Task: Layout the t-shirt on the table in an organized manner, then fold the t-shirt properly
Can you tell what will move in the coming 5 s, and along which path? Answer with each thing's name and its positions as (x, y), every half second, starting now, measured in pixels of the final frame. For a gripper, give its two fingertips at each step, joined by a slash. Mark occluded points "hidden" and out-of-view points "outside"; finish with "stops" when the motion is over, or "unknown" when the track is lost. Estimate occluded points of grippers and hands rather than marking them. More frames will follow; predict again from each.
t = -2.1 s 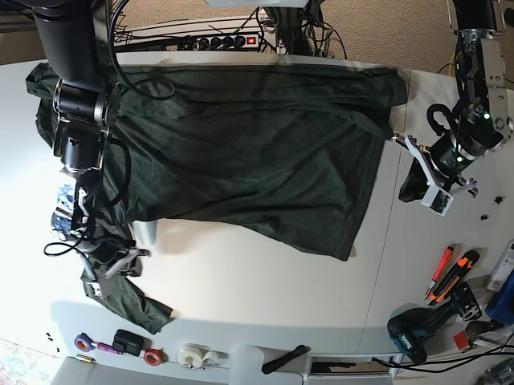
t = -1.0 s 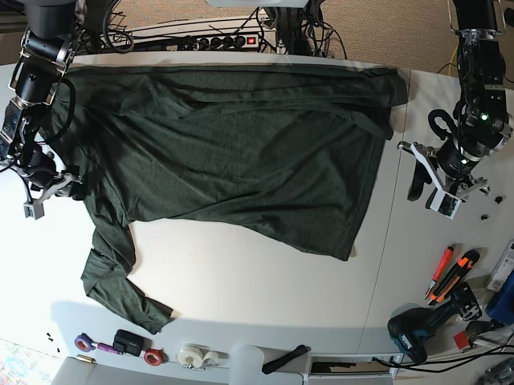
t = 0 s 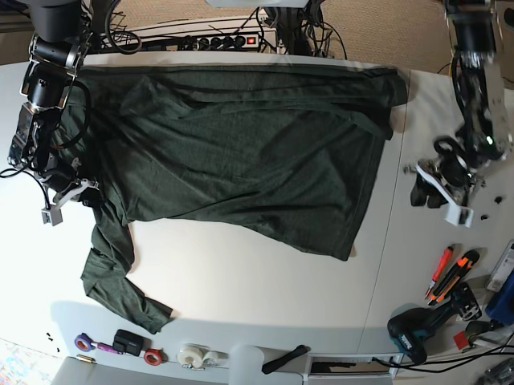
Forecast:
dark green t-shirt: (226, 157) (226, 157) (226, 157) (226, 157) (222, 151) (217, 143) (214, 132) (214, 125) stops
robot's left gripper: (429, 210)/(414, 207) (399, 236)/(387, 240) (359, 238)/(347, 245) (334, 235)/(321, 237) (353, 237)/(352, 237) (376, 199)/(375, 198) (395, 144)/(393, 143) (399, 146)/(383, 138) (445, 205)/(427, 198) stops
robot's right gripper: (104, 193)/(103, 193) (105, 194)/(104, 194) (105, 194)/(104, 194) (105, 194)/(104, 194) (91, 201)/(90, 201) (86, 181)/(85, 181) (68, 139)/(67, 139) (83, 135)/(75, 133) (25, 227)/(9, 223) (112, 232)/(94, 229) (122, 233)/(102, 229)

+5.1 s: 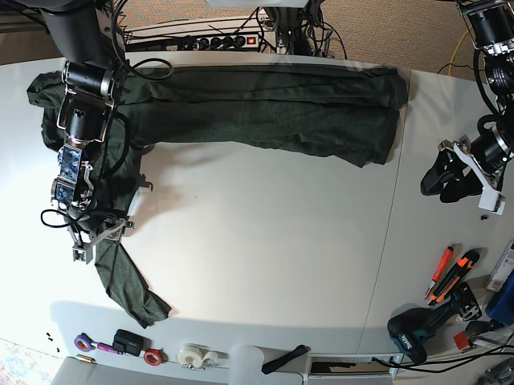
dark green t-shirt: (214, 124) (214, 124) (216, 121) (218, 118) (220, 116) (221, 115) (221, 115) (222, 114) (224, 111) stops
robot's left gripper: (444, 202)/(426, 195) (443, 202)/(426, 195) (444, 201)/(427, 195) (444, 201)/(427, 195) (443, 201)/(426, 195) (436, 200)/(419, 194) (400, 194)/(384, 188) (387, 192)/(370, 185) (399, 195)/(382, 188) (437, 202)/(419, 196) (437, 201)/(419, 196)
robot's right gripper: (121, 233)/(102, 229) (118, 231)/(116, 231) (133, 214)/(131, 215) (164, 149)/(161, 150) (219, 134)/(217, 136) (212, 167)/(189, 179) (152, 205)/(134, 200) (205, 194)/(204, 194) (285, 170)/(284, 171) (375, 115)/(374, 117) (382, 104)/(372, 126)

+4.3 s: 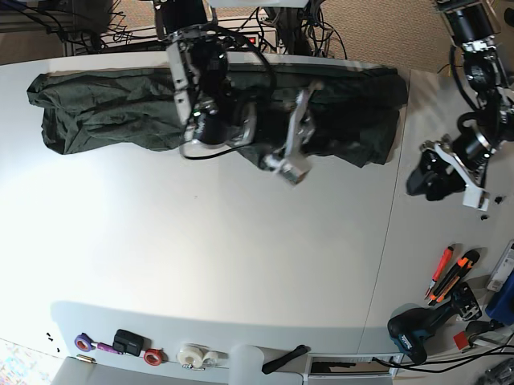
dark green t-shirt: (224, 110) (224, 110) (225, 109) (225, 109) (225, 109) (224, 109) (215, 108) (194, 109) (173, 111) (170, 111) (169, 108)
robot's left gripper: (428, 200)/(410, 195) (437, 201)/(419, 196) (436, 198)/(418, 192) (434, 136)/(414, 132) (407, 118)/(388, 115) (363, 116)/(345, 110) (364, 139)/(362, 137) (279, 133)/(277, 130) (226, 125)/(224, 121) (221, 122)/(219, 118) (216, 104)/(214, 100)
robot's right gripper: (348, 132)/(347, 133) (378, 114)/(377, 115) (371, 131)/(358, 154) (177, 197)/(155, 205) (90, 190)/(70, 189) (91, 174)/(71, 173) (85, 166)/(65, 164) (70, 153)/(49, 149) (26, 136)/(7, 128) (27, 138)/(9, 130) (29, 140)/(10, 132)

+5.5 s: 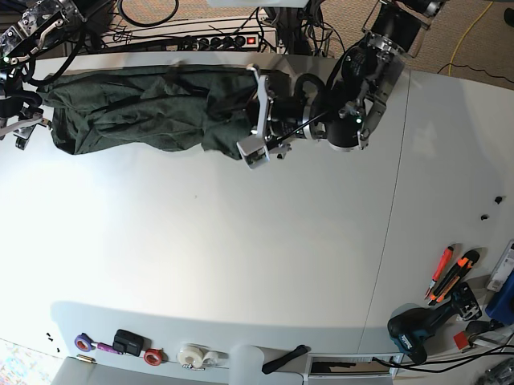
dark green t-shirt: (169, 110) (165, 107) (165, 107) (165, 106) (165, 106) (166, 106) (166, 106) (169, 105) (188, 105) (208, 103) (215, 103)
robot's left gripper: (214, 121)/(212, 117) (159, 100)/(152, 81) (179, 148)/(174, 134) (262, 167)/(254, 156) (258, 165)/(250, 153) (258, 165)/(251, 153) (258, 165)/(250, 154) (263, 170)/(256, 159) (310, 176)/(301, 167) stops
robot's right gripper: (29, 140)/(10, 132) (29, 140)/(10, 132) (26, 142)/(7, 134) (30, 139)/(17, 129) (64, 137)/(59, 126) (77, 138)/(73, 128) (76, 125)/(73, 115) (78, 115)/(78, 115) (117, 132)/(116, 132) (182, 122)/(181, 123) (241, 107)/(240, 109)

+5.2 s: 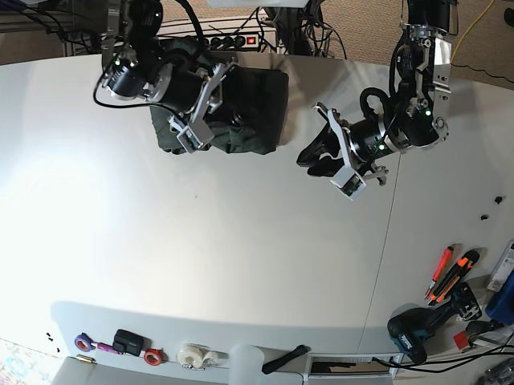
dark green t-shirt: (218, 103) (220, 103) (222, 103) (222, 103) (225, 102) (233, 98) (243, 94) (244, 109) (208, 134) (135, 136) (94, 131)
robot's right gripper: (253, 110)/(252, 111) (263, 126)/(261, 127) (286, 110)/(274, 123) (154, 175)/(154, 175) (206, 125)/(205, 125) (280, 71)/(280, 72) (279, 80)/(279, 80) (279, 84)/(278, 85) (221, 156)/(220, 156) (122, 164)/(121, 164) (66, 162)/(66, 162)

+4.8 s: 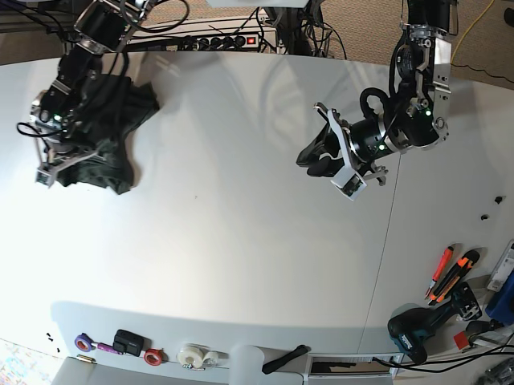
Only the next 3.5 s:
robot's left gripper: (310, 174)/(301, 165) (300, 182)/(291, 172) (308, 199)/(308, 198) (370, 109)/(370, 109) outside outside outside (342, 11)/(342, 11)
robot's right gripper: (78, 154)/(77, 154) (56, 220)/(55, 220) (87, 233)/(87, 233) (109, 106)/(108, 106) outside outside outside (199, 8)/(198, 8)

